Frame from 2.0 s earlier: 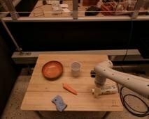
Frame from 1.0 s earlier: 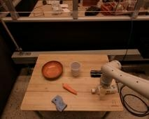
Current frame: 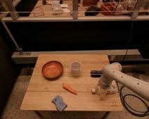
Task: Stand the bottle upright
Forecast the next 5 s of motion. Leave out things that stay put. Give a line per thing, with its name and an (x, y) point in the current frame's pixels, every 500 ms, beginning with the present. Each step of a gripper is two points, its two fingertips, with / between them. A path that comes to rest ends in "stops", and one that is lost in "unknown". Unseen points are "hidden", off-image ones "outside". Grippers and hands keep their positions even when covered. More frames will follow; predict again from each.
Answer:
white plastic bottle: (105, 90) (106, 90) (106, 89) (106, 89) (106, 88) (106, 88) (106, 88) (106, 87) (106, 86) (106, 85) (107, 84)
robot's right gripper: (102, 98)/(99, 84) (101, 99)/(98, 85) (102, 99)/(98, 85) (100, 94)/(99, 88) (100, 91)/(99, 89) (100, 92)/(99, 87) (101, 92)/(99, 86) (101, 92)/(99, 86) (101, 88)/(101, 86) (102, 87)/(101, 85) (102, 85)/(102, 84)

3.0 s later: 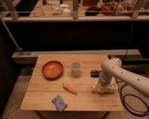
white plastic bottle: (106, 88) (106, 87) (106, 86) (106, 85) (107, 84) (107, 84) (107, 83) (107, 82) (107, 81) (108, 81) (108, 80)
robot's right gripper: (101, 92)/(99, 86) (101, 92)/(99, 86) (101, 88)/(101, 86) (102, 87)/(101, 85) (102, 85)/(102, 84) (103, 84)/(103, 83) (104, 84)/(104, 82) (104, 83)/(104, 81) (104, 83)/(103, 81) stops

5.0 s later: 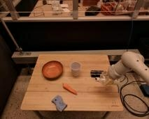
white plastic bottle: (108, 80) (107, 79) (107, 78) (106, 77) (105, 76) (105, 75) (104, 74) (103, 73) (103, 72) (102, 71) (102, 70)
robot's right gripper: (103, 82)/(102, 81) (102, 82)/(102, 80) (102, 82)/(101, 80) (101, 81)/(100, 80) (100, 81)/(100, 79) (100, 80)/(99, 78) (99, 79)/(98, 77) (99, 78)/(98, 76) (98, 77)/(97, 75) (97, 75)/(97, 74) (96, 74)/(96, 72)

